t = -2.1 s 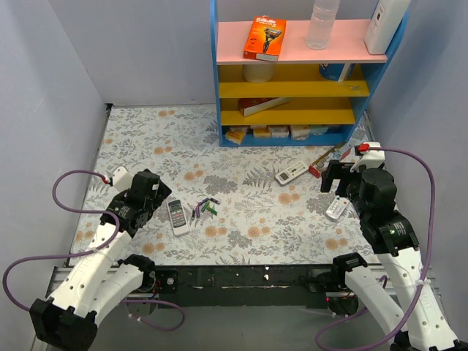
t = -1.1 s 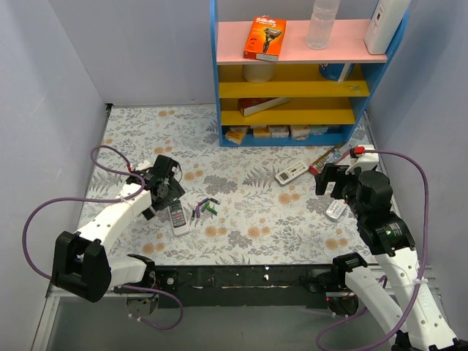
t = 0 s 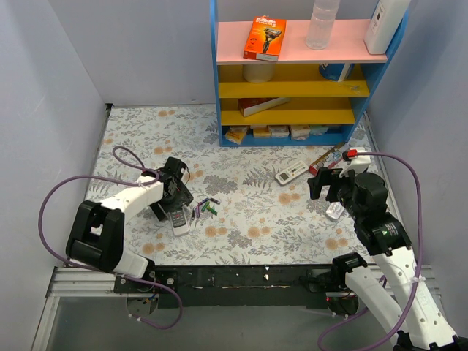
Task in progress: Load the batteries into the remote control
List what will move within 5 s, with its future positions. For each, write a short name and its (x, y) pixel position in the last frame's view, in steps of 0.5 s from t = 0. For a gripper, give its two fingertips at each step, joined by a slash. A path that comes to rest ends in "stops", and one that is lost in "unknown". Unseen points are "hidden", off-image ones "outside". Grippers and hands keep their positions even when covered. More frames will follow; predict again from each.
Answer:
white remote control: (178, 217) (178, 212) (184, 197) (210, 168) (226, 166) (241, 163) (244, 160) (246, 170) (247, 172) (247, 175) (237, 179)
robot's left gripper: (166, 218)/(185, 205) (169, 218)/(182, 209) (172, 193)/(185, 184) (208, 165)/(216, 159) (231, 159)/(237, 158) (240, 159)/(245, 160) (232, 154)/(246, 154) (238, 164)/(255, 159) (241, 167)/(251, 163) (244, 168)/(248, 167) (227, 175)/(230, 174)
robot's right gripper: (309, 179)/(335, 176) (300, 183)/(324, 179) (277, 189)/(294, 184) (247, 200)/(253, 191) (238, 193)/(239, 182) (238, 191)/(236, 183) (239, 185)/(244, 175) (245, 194)/(255, 184) (247, 195)/(257, 186) (246, 197)/(258, 188) (245, 192)/(260, 191)

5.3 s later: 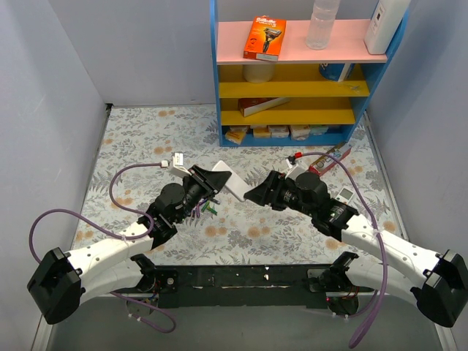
white remote control: (232, 181) (233, 181) (235, 181) (237, 179) (239, 175) (237, 167) (238, 169) (240, 170) (241, 170) (242, 170) (228, 171)
white battery cover: (242, 192) (243, 193) (244, 193) (247, 191) (249, 187) (249, 178) (248, 181) (251, 183) (255, 185) (259, 188) (261, 180)
robot's left gripper: (227, 173)/(229, 171) (229, 172)/(231, 171) (232, 172)/(235, 171) (234, 171)/(236, 170) (234, 168)/(236, 167) (231, 157)/(233, 156) (235, 161)/(237, 160) (238, 161)/(240, 160) (238, 159)/(240, 159) (237, 160)/(240, 159) (229, 160)/(231, 159)
robot's right gripper: (245, 194)/(257, 197) (245, 192)/(251, 197) (244, 189)/(249, 192) (248, 189)/(251, 192) (254, 190)/(256, 192) (258, 189)/(263, 194) (252, 178)/(259, 184) (251, 178)/(257, 183) (253, 178)/(255, 181) (256, 183)/(258, 185) (266, 189)/(266, 189)

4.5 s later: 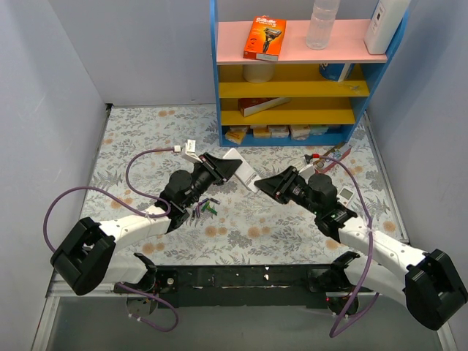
white remote control: (242, 170) (228, 171) (214, 175) (201, 186) (194, 192) (186, 198) (181, 202) stops
white battery cover: (259, 188) (261, 180) (263, 175) (263, 175) hidden hidden hidden hidden (263, 175) stops
robot's left gripper: (238, 160)/(240, 159) (229, 160)/(231, 158) (208, 165)/(211, 163) (195, 178)/(197, 176) (179, 188)/(182, 186) (174, 194)/(176, 192) stops
robot's right gripper: (256, 182)/(258, 185) (266, 189)/(266, 189) (270, 200)/(274, 201) (260, 189)/(275, 187) (231, 201)/(241, 192) (216, 208)/(222, 199) (219, 208)/(224, 199) (218, 208)/(223, 200) (213, 206)/(217, 198) (212, 216)/(215, 211) (214, 213)/(214, 213)

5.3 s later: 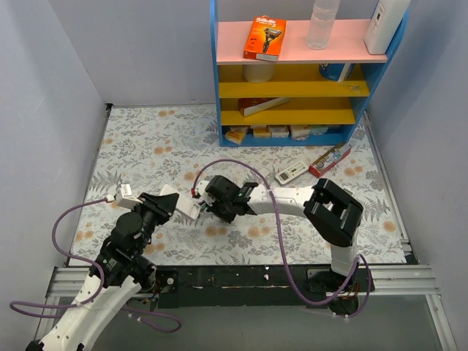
white remote control: (181, 202) (191, 203) (194, 204) (198, 207) (201, 210) (201, 211) (204, 208) (207, 201) (211, 194) (214, 186) (216, 177)
green battery: hidden hidden hidden (244, 224) (244, 224) hidden hidden hidden (243, 207) (239, 199) (233, 192)
robot's left gripper: (174, 195)/(176, 193) (186, 195)/(188, 193) (189, 197)/(191, 195) (195, 199)/(197, 198) (198, 203)/(201, 202) (198, 204)/(201, 203) (198, 203)/(201, 202) (200, 199)/(203, 197) (207, 186)/(210, 186) (213, 172)/(216, 172) (213, 166)/(215, 166)
robot's right gripper: (223, 216)/(223, 216) (245, 226)/(246, 225) (250, 227)/(252, 221) (255, 221)/(258, 216) (250, 222)/(257, 213) (248, 229)/(253, 221) (244, 228)/(246, 224) (245, 226)/(245, 226) (245, 211)/(245, 211) (235, 202)/(235, 202) (230, 195)/(230, 195)

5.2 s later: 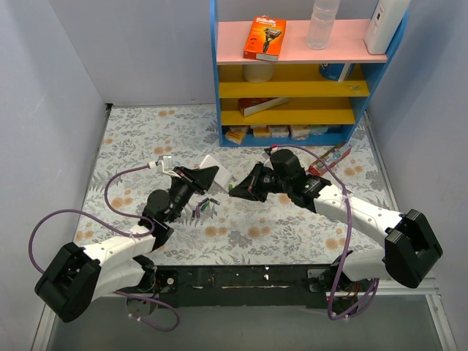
robot's right gripper: (231, 193)/(231, 193) (232, 189)/(232, 189) (231, 189)/(231, 189) (231, 189)/(231, 189) (231, 188)/(231, 188) (231, 188)/(231, 188) (228, 190)/(229, 191) (226, 192)/(227, 193) (226, 194)/(226, 194) (226, 190)/(226, 190) (231, 182)/(231, 182)

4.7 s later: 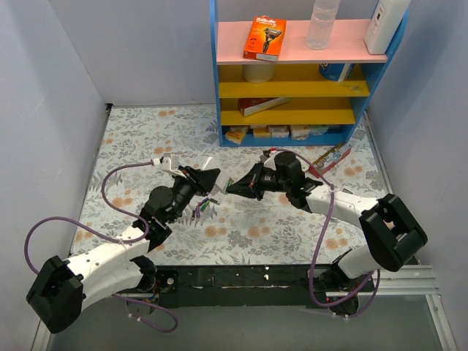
white remote control: (216, 175) (217, 168) (218, 165) (220, 168) (222, 170) (221, 167) (223, 168) (225, 171) (223, 180) (215, 190) (214, 193)
green battery: (229, 186) (231, 179) (231, 176) (234, 177) (237, 177) (237, 174) (241, 183) (249, 196) (266, 210) (274, 211) hidden
robot's left gripper: (217, 169)/(220, 169) (219, 162)/(222, 162) (218, 161)/(222, 161) (219, 164)/(222, 164) (222, 167)/(226, 166) (220, 165)/(223, 163) (220, 166)/(223, 164) (220, 167)/(223, 166) (218, 174)/(221, 173) (210, 189)/(213, 187) (208, 191)/(211, 189)
robot's right gripper: (229, 188)/(229, 188) (232, 180)/(232, 180) (232, 179)/(232, 179) (235, 180)/(235, 180) (239, 180)/(239, 180) (238, 177)/(238, 177) (238, 174)/(238, 175) (246, 164)/(249, 165) (256, 180)/(266, 181) (271, 209)/(281, 208) (273, 213)/(274, 212)

